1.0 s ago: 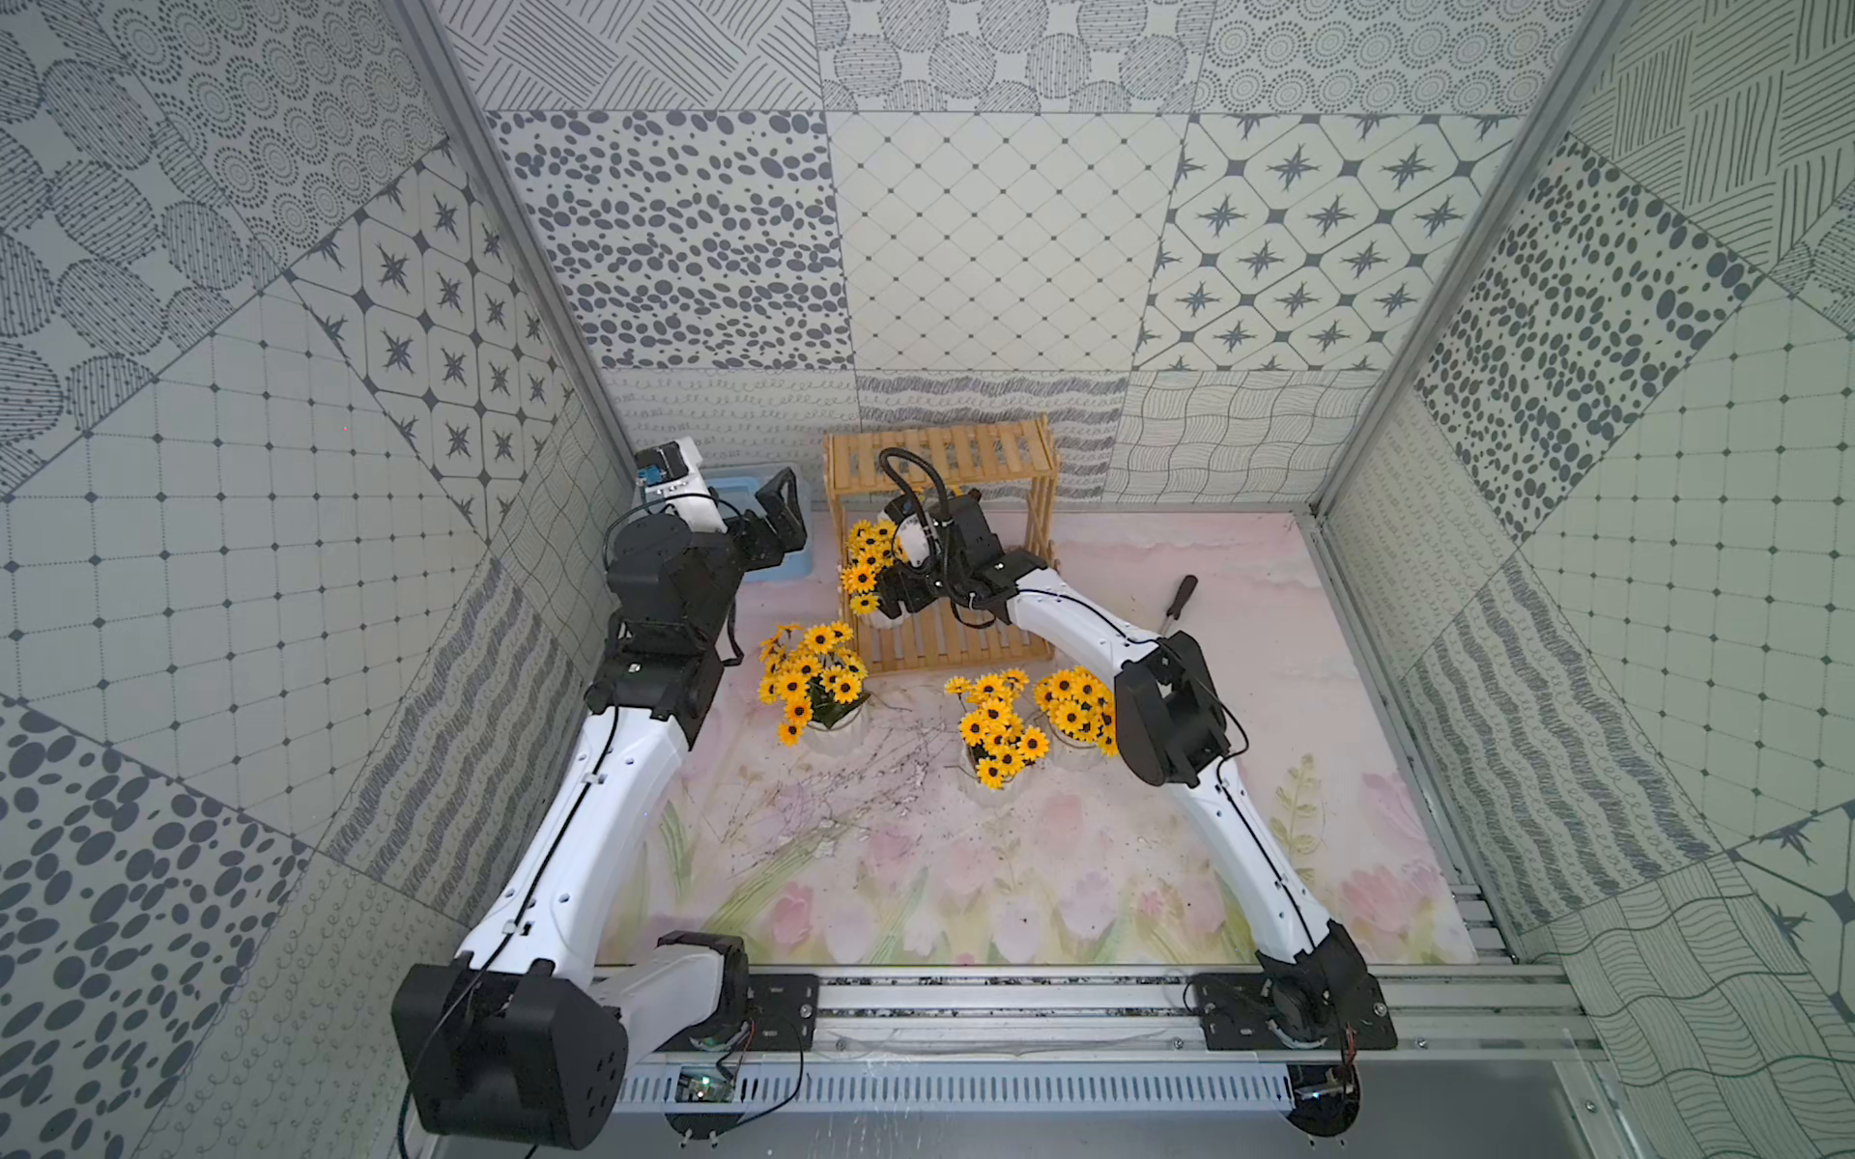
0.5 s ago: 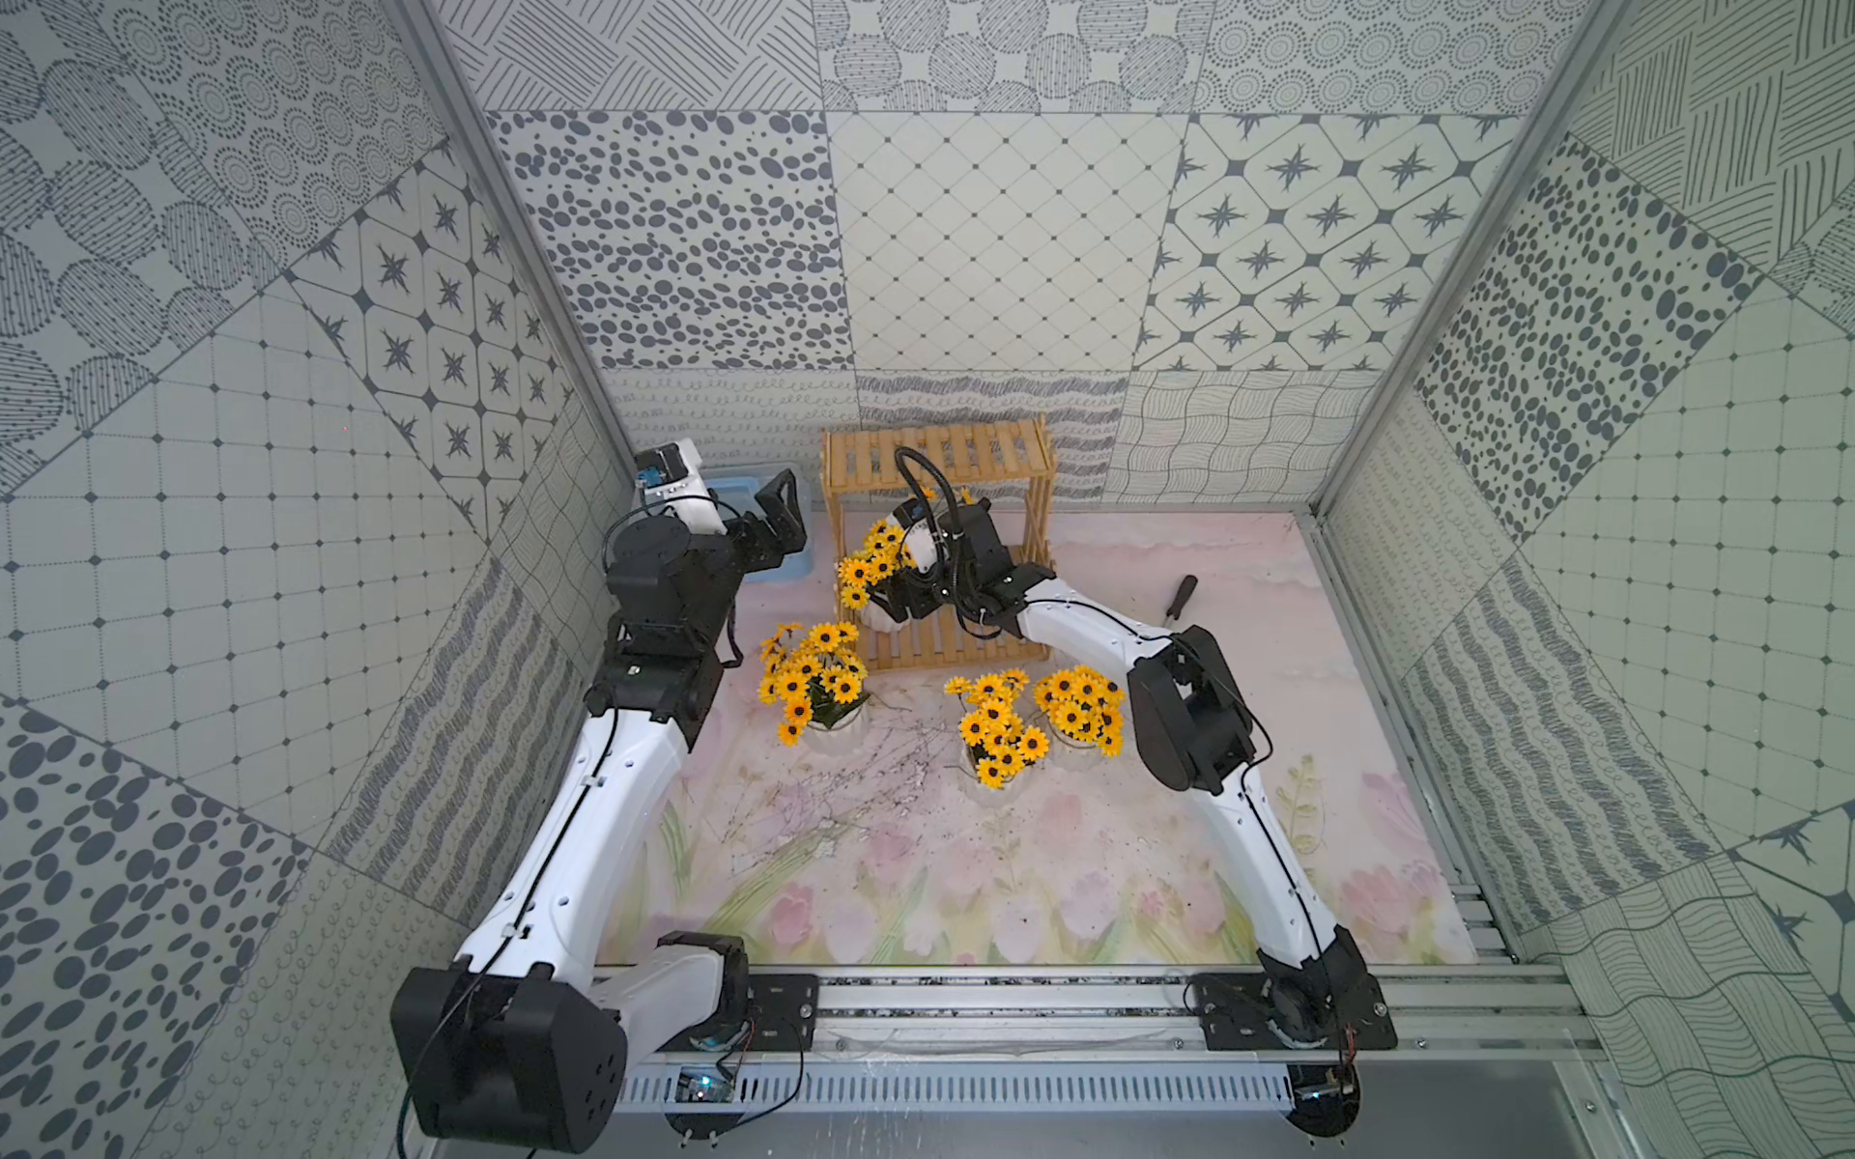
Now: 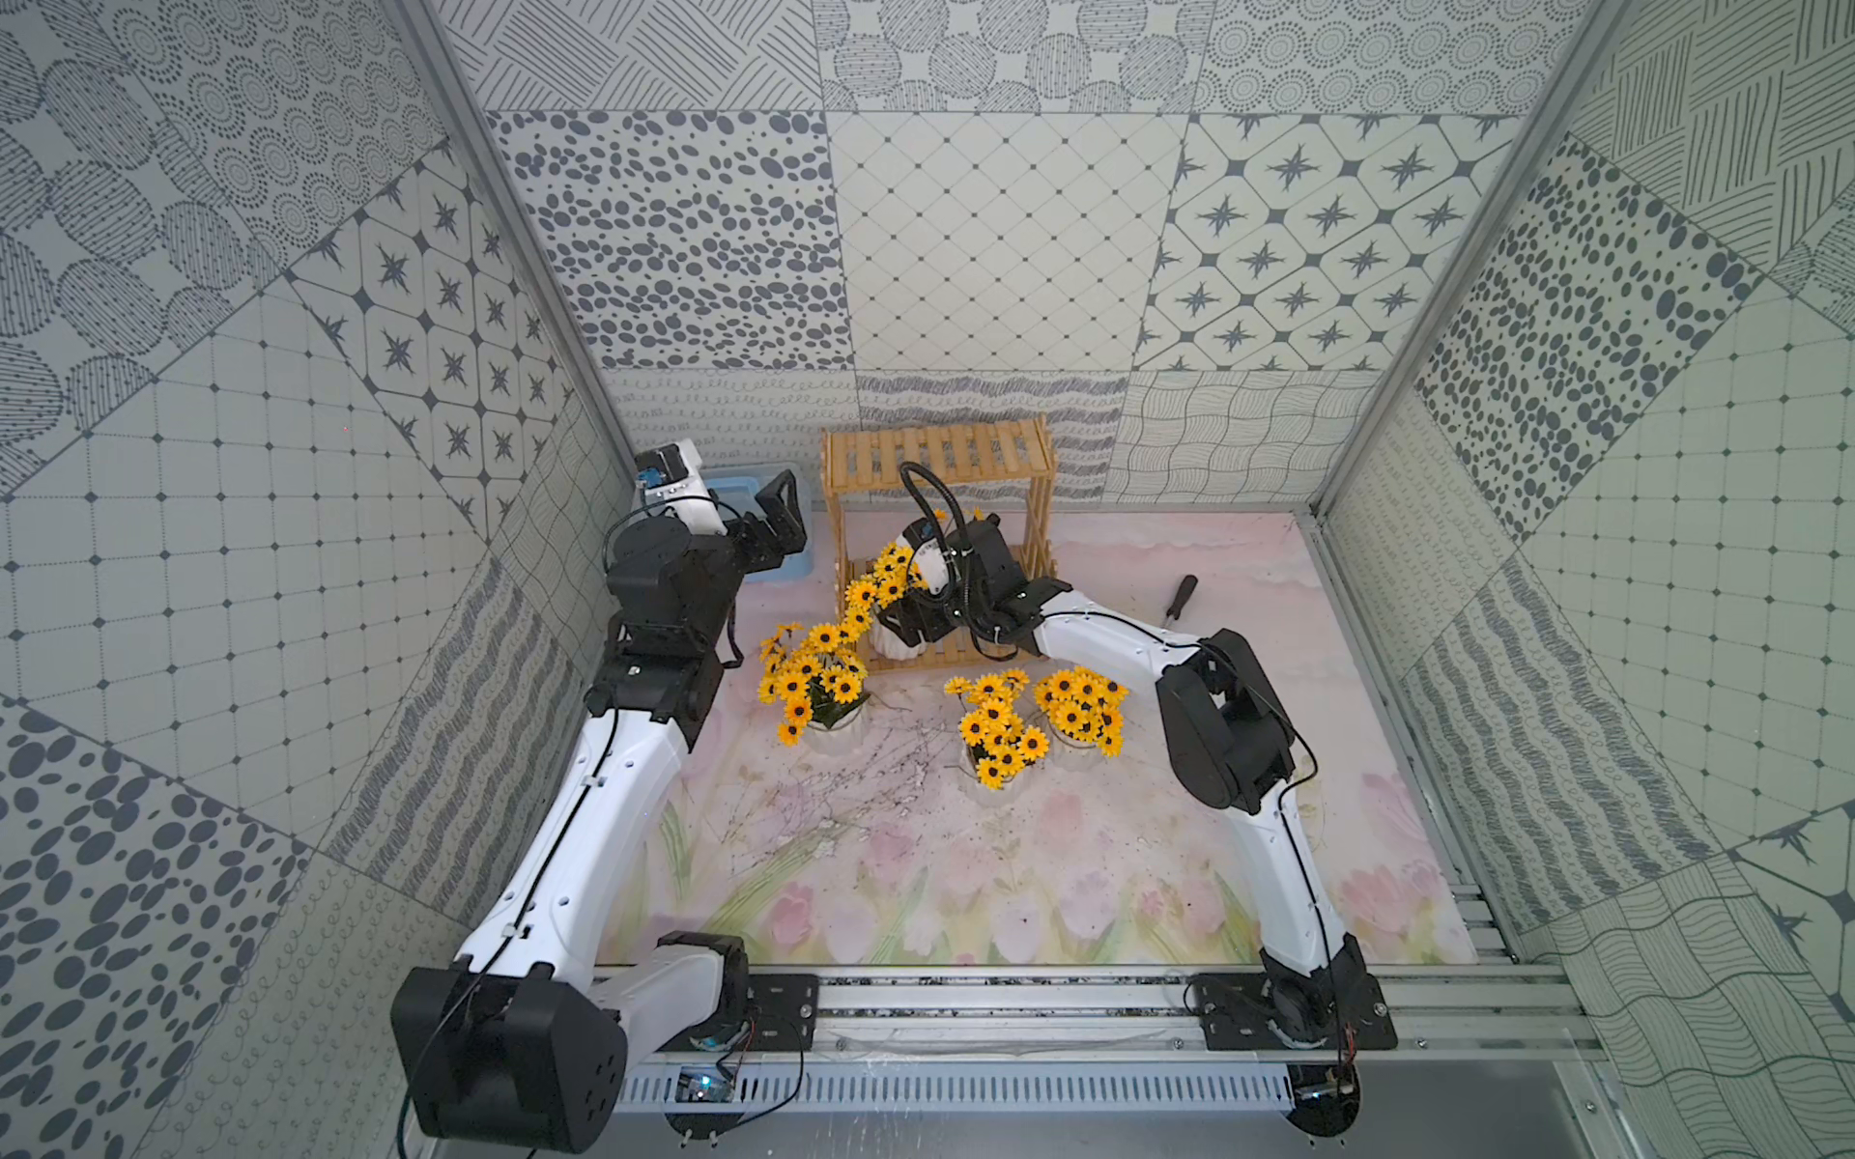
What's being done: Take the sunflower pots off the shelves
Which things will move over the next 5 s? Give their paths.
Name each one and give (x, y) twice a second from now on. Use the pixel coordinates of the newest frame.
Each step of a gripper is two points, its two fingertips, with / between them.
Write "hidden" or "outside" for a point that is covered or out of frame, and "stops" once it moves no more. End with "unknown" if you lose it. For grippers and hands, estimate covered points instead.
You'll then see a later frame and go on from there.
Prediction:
white pot of sunflowers: (884, 600) (913, 606) (907, 606) (896, 648) (883, 700) (869, 737) (861, 751) (863, 760) (867, 769) stops
robot's left gripper: (715, 492)/(789, 476) (714, 493)/(788, 477) (710, 491)/(786, 475) (707, 492)/(783, 476) (703, 493)/(780, 477) (699, 498)/(776, 483) (701, 507)/(778, 492) (701, 508)/(778, 493) (701, 509)/(778, 493) (686, 506)/(767, 491) (672, 607)/(755, 590)
robot's right gripper: (883, 614)/(925, 590) (909, 622)/(953, 598) (900, 631)/(945, 600) (890, 688)/(933, 649) (887, 747)/(926, 703) (873, 769)/(908, 725) (863, 777)/(896, 733) (865, 786)/(897, 738) (870, 802)/(905, 744) (879, 760)/(917, 694) (1067, 593)/(1133, 572)

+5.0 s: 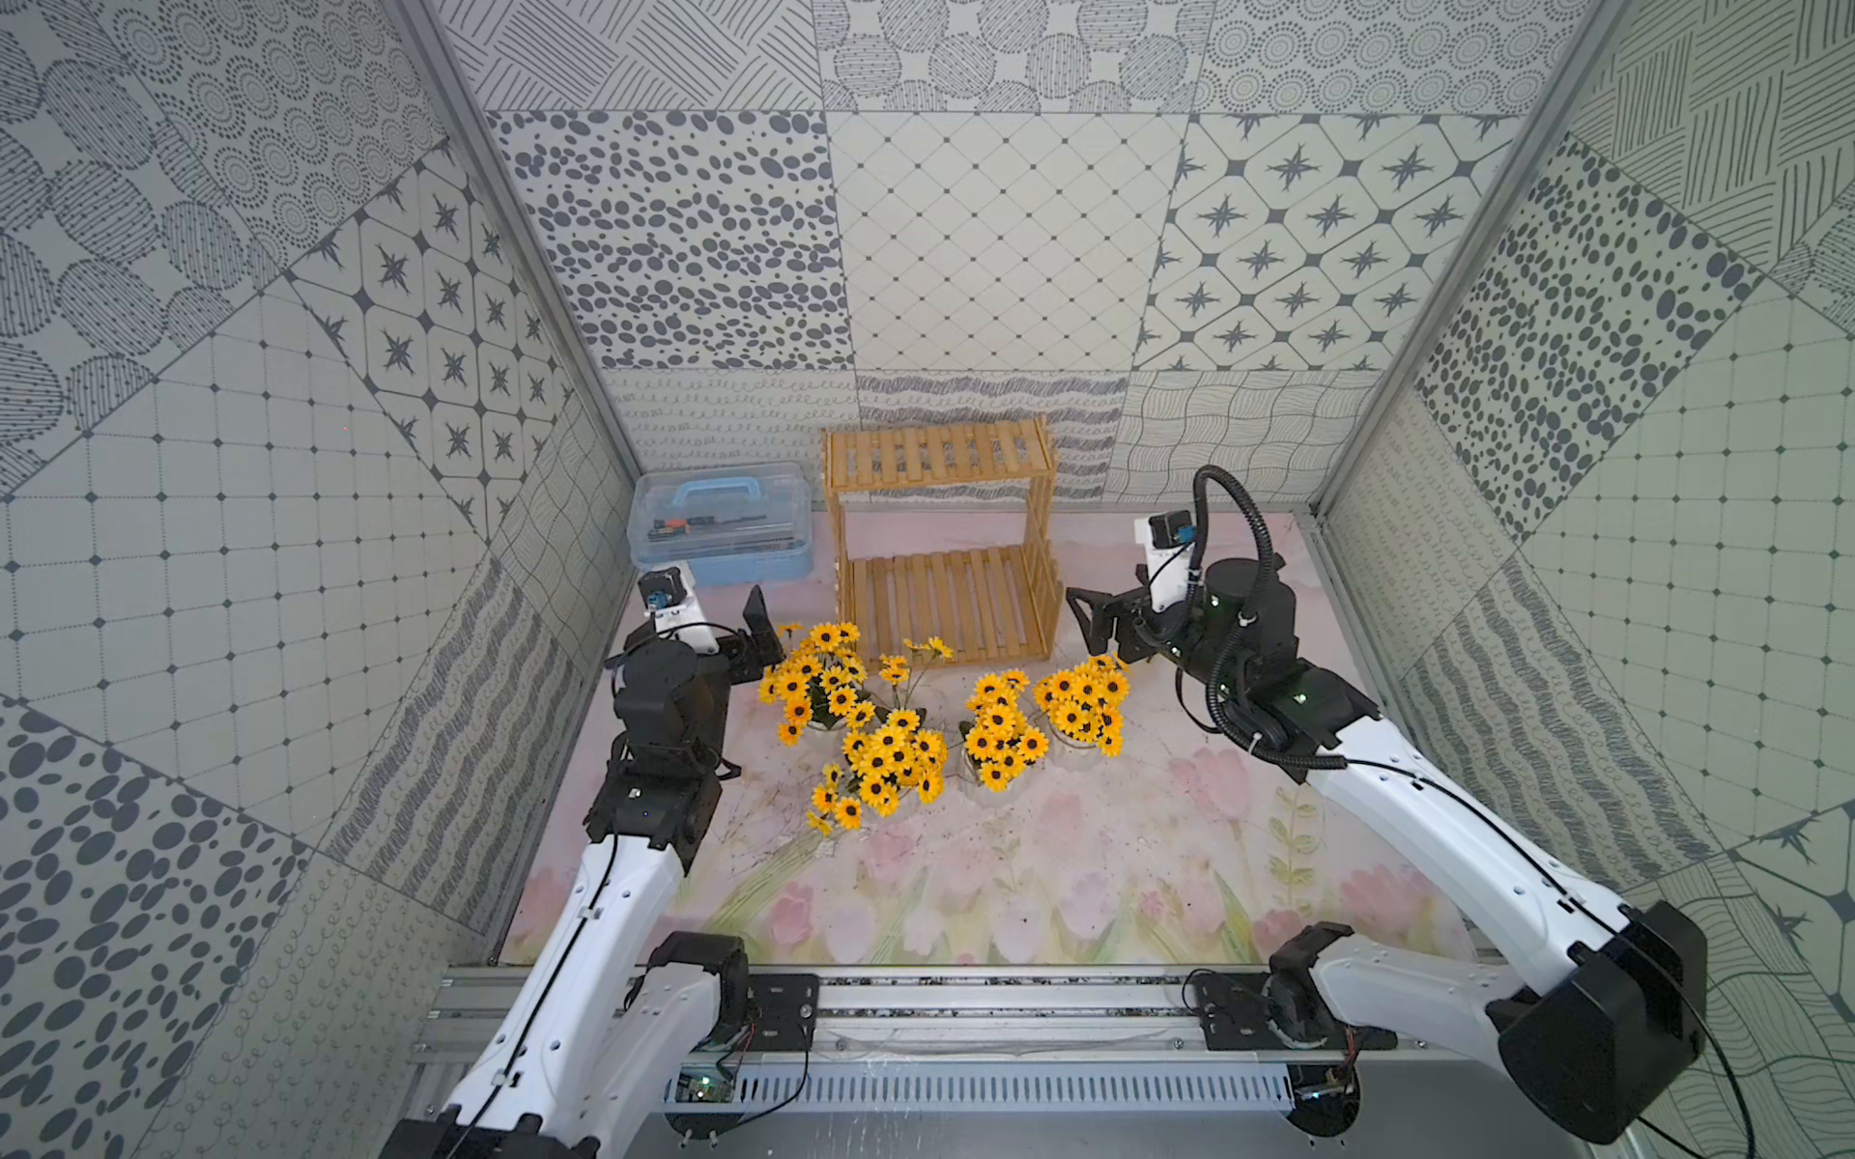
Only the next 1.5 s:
robot's left gripper: (672, 607)/(755, 590) (678, 706)/(756, 688) (694, 709)/(768, 698) (705, 698)/(775, 688)
robot's right gripper: (1067, 593)/(1133, 572) (1186, 665)/(1259, 670) stops

